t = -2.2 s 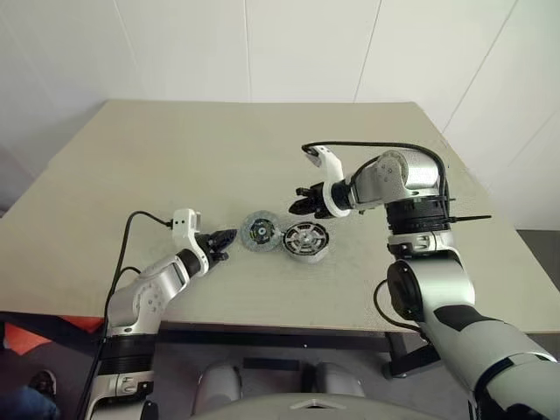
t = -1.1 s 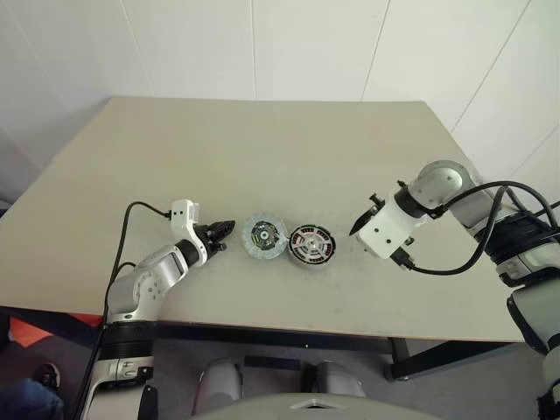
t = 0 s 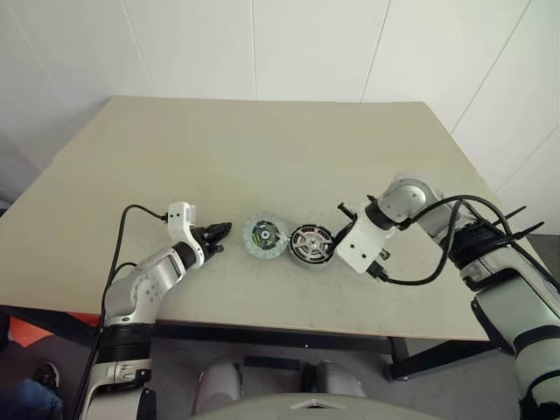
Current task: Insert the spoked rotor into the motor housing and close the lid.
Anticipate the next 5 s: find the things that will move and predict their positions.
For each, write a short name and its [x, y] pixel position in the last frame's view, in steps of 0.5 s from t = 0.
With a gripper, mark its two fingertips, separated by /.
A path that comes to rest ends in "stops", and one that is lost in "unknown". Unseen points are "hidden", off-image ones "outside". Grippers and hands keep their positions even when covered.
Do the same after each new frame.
silver motor housing: [312, 247] [291, 224] [291, 199] [296, 226] [295, 231] [292, 230] [291, 230] [290, 225] [292, 218] [300, 216] [297, 227]
spoked rotor: [312, 244] [291, 220] [290, 190] [295, 222] [295, 228] [292, 228] [291, 227] [290, 222] [292, 215] [302, 211] [298, 224]
round grey motor lid: [265, 235] [263, 195] [291, 176] [284, 190] [281, 194] [279, 194] [277, 193] [288, 188] [310, 186] [339, 216] [343, 236]
right gripper: [327, 251]/[334, 256] [300, 234]/[304, 232] [283, 205]/[287, 201] [283, 197]/[286, 193] [315, 215]/[328, 229] [309, 214]/[323, 232] [305, 220]/[317, 234] [307, 226]/[314, 233] [304, 223]/[309, 229] [302, 226]/[306, 224] [291, 234]/[294, 231]

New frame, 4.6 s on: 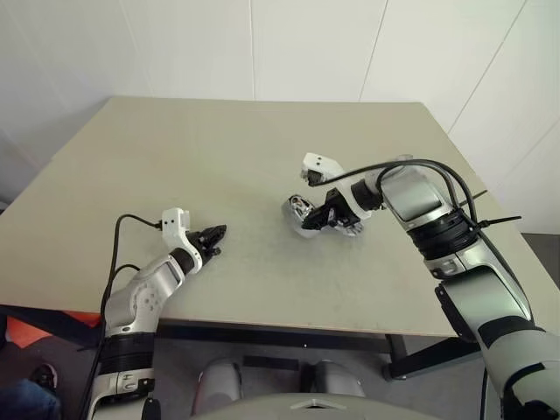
silver motor housing: [301, 216] [296, 228] [295, 238] [300, 239] [296, 239] stops
spoked rotor: [304, 211] [297, 226] [295, 235] [300, 236] [296, 236] [296, 236] hidden hidden hidden hidden hidden
round grey motor lid: [343, 221] [343, 238] [346, 243] [351, 247] [345, 244] [338, 234] [321, 234] [304, 234] [297, 234] stops
left gripper: [227, 225]/[225, 229] [225, 226]/[223, 231] [223, 227]/[222, 231] [226, 223]/[224, 227] [233, 219]/[232, 223] [232, 217]/[230, 221] [229, 217]/[227, 221] [227, 216]/[225, 221] [223, 215]/[222, 219] [225, 211]/[223, 215] [223, 209]/[221, 214]
right gripper: [302, 227]/[305, 223] [289, 236]/[292, 232] [285, 238]/[289, 233] [349, 190]/[355, 182] [381, 242]/[382, 234] [350, 230]/[351, 223] [328, 228]/[329, 223] [306, 227]/[308, 222] [296, 221]/[297, 218] [287, 222]/[297, 206] [283, 242]/[296, 215]

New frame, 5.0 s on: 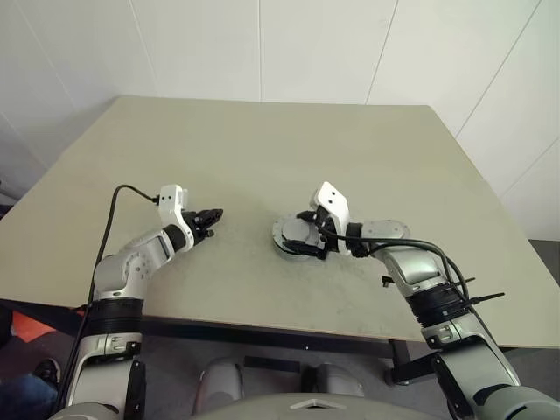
left gripper: [223, 209]/[221, 213] [223, 209]/[221, 213] [223, 209]/[221, 213] [223, 209]/[221, 214] [223, 210]/[221, 214] [223, 211]/[221, 215] [224, 212]/[222, 216] [225, 213]/[223, 217] [228, 214]/[226, 218] [235, 216]/[233, 220] [258, 207]/[255, 211]
right gripper: [283, 243]/[296, 215] [284, 239]/[296, 216] [284, 242]/[294, 218] [284, 243]/[293, 218] [284, 243]/[293, 219] [284, 243]/[292, 219] [284, 244]/[293, 219] [285, 244]/[294, 219] [287, 245]/[297, 220] [294, 249]/[302, 224] [294, 250]/[301, 224]

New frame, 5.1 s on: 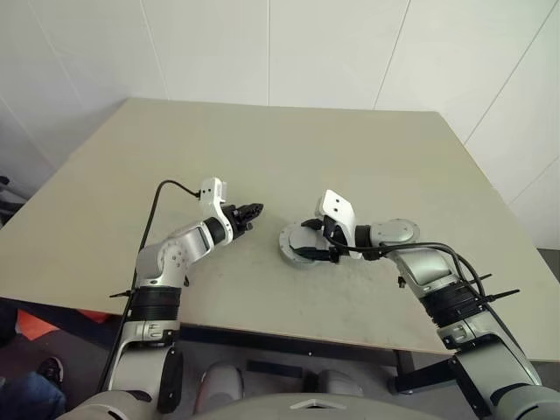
silver motor housing: [302, 246] [302, 246] [302, 247] [305, 249] [306, 249] [304, 249] [303, 247] [303, 245] [299, 244] [296, 237] [287, 214]
round grey motor lid: [302, 241] [302, 241] [302, 241] [306, 244] [307, 245] [304, 244] [303, 242] [303, 239] [299, 241] [295, 233] [286, 209]
left gripper: [263, 205]/[261, 209] [282, 216]/[279, 220] [302, 229]/[298, 233] [306, 229]/[303, 233] [307, 227]/[304, 230] [304, 226]/[300, 229] [298, 224]/[294, 230] [291, 224]/[288, 231] [281, 228]/[282, 234] [276, 223]/[276, 229] [251, 209]/[249, 214]
right gripper: [293, 250]/[300, 224] [293, 250]/[301, 224] [293, 249]/[301, 224] [309, 255]/[318, 223] [326, 228]/[341, 211] [321, 255]/[326, 255] [310, 245]/[316, 250] [298, 236]/[306, 245] [299, 230]/[305, 241] [296, 223]/[302, 234] [289, 200]/[294, 213]

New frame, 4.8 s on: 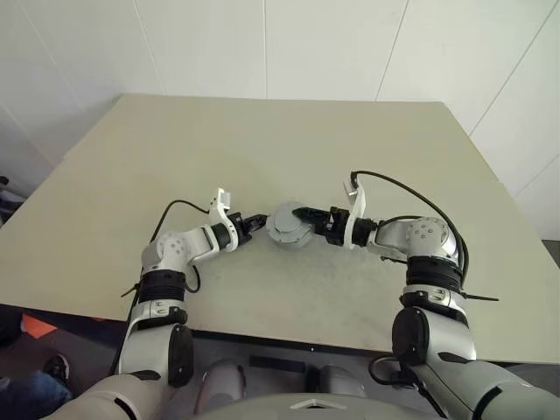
silver motor housing: [291, 227] [282, 195] [271, 192] [263, 194] [263, 194] [262, 191] [257, 199] [174, 200] [172, 202] [169, 203] [167, 203]
round grey motor lid: [290, 222] [281, 190] [270, 187] [263, 189] [263, 189] [262, 186] [257, 196] [174, 197] [171, 197] [168, 198] [165, 198]
left gripper: [268, 216]/[267, 220] [225, 199]/[223, 204] [229, 180]/[230, 199] [253, 178]/[250, 201] [263, 182]/[260, 201] [260, 178]/[257, 199] [257, 188]/[254, 205] [170, 188]/[171, 205] [151, 175]/[151, 190] [132, 162]/[131, 176] [179, 171]/[158, 177]
right gripper: [291, 212]/[297, 225] [286, 181]/[289, 196] [275, 177]/[279, 194] [266, 179]/[271, 196] [265, 178]/[270, 196] [265, 176]/[270, 193] [274, 170]/[289, 187] [277, 171]/[290, 187] [280, 172]/[298, 181] [284, 174]/[307, 175] [303, 181]/[328, 171]

